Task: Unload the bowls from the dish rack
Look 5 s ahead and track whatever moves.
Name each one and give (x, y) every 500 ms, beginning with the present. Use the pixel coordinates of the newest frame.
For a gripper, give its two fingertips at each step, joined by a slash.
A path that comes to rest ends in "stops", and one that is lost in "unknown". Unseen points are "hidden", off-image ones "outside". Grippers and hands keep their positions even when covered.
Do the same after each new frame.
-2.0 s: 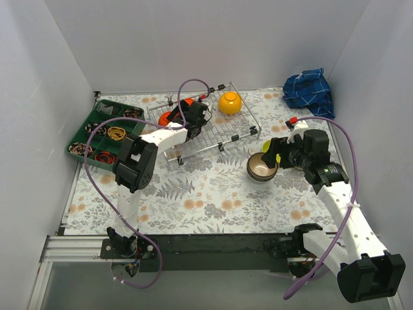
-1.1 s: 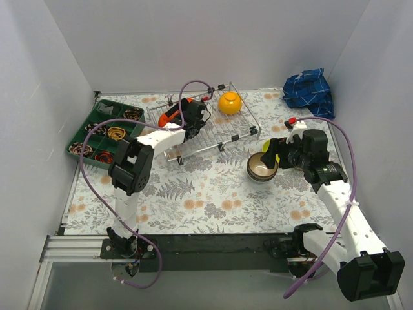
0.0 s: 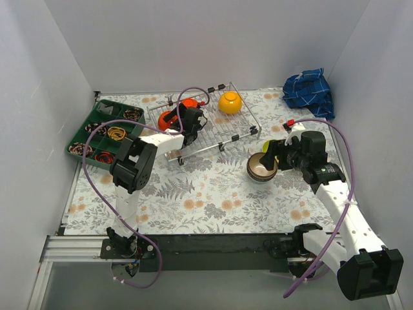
red-orange bowl: (169, 120) (170, 117) hidden (204, 117) (213, 128) (218, 136) (221, 152) (225, 171) (228, 175) stops
robot's left gripper: (167, 117)/(179, 130) (171, 114)/(181, 124) (171, 102)/(185, 109) (187, 108)/(204, 106) (204, 135)/(214, 126) (209, 138)/(217, 128) (181, 127)/(201, 119) (144, 125)/(169, 119) (140, 127)/(166, 122) (152, 122)/(178, 122) (174, 109)/(197, 107)
robot's right gripper: (260, 159)/(277, 157) (260, 160)/(276, 157) (257, 157)/(272, 154) (244, 151)/(257, 145) (217, 147)/(228, 137) (212, 147)/(213, 146) (216, 161)/(216, 161) (218, 183)/(218, 183) (219, 189)/(224, 183) (216, 168)/(231, 156) (249, 153)/(270, 148)

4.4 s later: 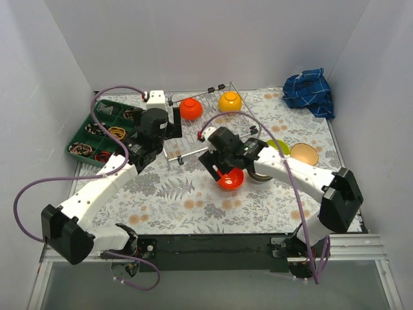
red-orange bowl: (190, 108) (190, 108) (190, 108) (190, 108) (190, 108) (190, 108) (188, 107) (186, 111) (188, 118) (194, 125) (198, 133)
robot's left gripper: (150, 124)/(175, 123) (173, 110)/(196, 108) (178, 106)/(196, 116) (187, 104)/(200, 120) (186, 103)/(197, 118) (189, 105)/(197, 117) (189, 104)/(200, 113) (182, 102)/(198, 106) (177, 111)/(191, 106) (186, 129)/(195, 119) (190, 136)/(196, 124)
robot's right gripper: (213, 174)/(227, 161) (248, 151)/(270, 147) (252, 160)/(272, 155) (251, 165)/(271, 158) (251, 168)/(270, 162) (250, 169)/(269, 163) (247, 165)/(265, 159) (241, 161)/(257, 154) (232, 154)/(245, 147) (211, 146)/(223, 136) (195, 149)/(201, 142)

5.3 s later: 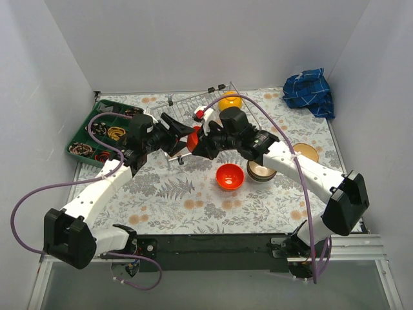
red-orange bowl: (196, 139) (215, 158) (230, 174) stops
robot's left gripper: (188, 142)/(194, 130) (150, 134)/(169, 122) (133, 140)/(156, 131) (134, 141)/(158, 134) (145, 143)/(168, 137) (148, 151)/(171, 143) (153, 157)/(175, 150) (154, 160)/(176, 153) (153, 161)/(175, 155) (151, 161)/(174, 155) (149, 159)/(172, 152)
robot's right gripper: (193, 151)/(193, 151) (213, 168)/(213, 168) (221, 180)/(221, 180) (217, 189)/(228, 177) (225, 143)/(244, 131) (227, 113)/(242, 97) (229, 116)/(237, 99) (228, 114)/(234, 96) (228, 110)/(232, 96) (225, 113)/(229, 100) (216, 123)/(221, 109)

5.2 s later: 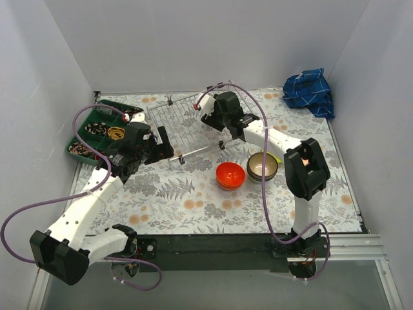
yellow-orange bowl: hidden (211, 114) (208, 127) (206, 139) (205, 141) (204, 144) (206, 148) (215, 154) (218, 155) (237, 143) (275, 139)
robot's left gripper: (150, 156)/(173, 149) (157, 148)/(179, 145) (171, 139)/(190, 139) (188, 138)/(201, 139) (197, 138)/(198, 138) (193, 141)/(194, 141) (195, 148)/(197, 148) (202, 154)/(203, 154) (204, 155)/(205, 155) (193, 146)/(213, 146) (178, 140)/(203, 138)
robot's right gripper: (215, 120)/(222, 107) (209, 122)/(220, 112) (213, 130)/(224, 124) (210, 137)/(217, 135) (210, 138)/(216, 136) (220, 135)/(230, 133) (242, 134)/(261, 131) (235, 145)/(254, 140) (227, 148)/(234, 146) (244, 141)/(244, 141) (298, 137)/(298, 137)

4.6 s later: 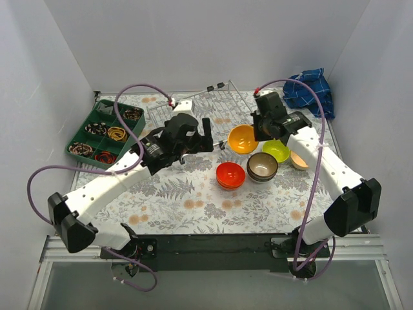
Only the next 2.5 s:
yellow-orange bowl: (243, 139) (286, 139) (278, 146) stops
robot's left gripper: (188, 141)/(212, 140) (176, 143)/(201, 141) (169, 145)/(194, 142) (158, 145)/(183, 142) (126, 156)/(150, 151) (108, 170)/(131, 161)
robot's right gripper: (258, 136)/(258, 136) (302, 141)/(302, 141) (289, 148)/(290, 148) (286, 136)/(305, 140) (314, 135)/(342, 141) (311, 160)/(340, 164)

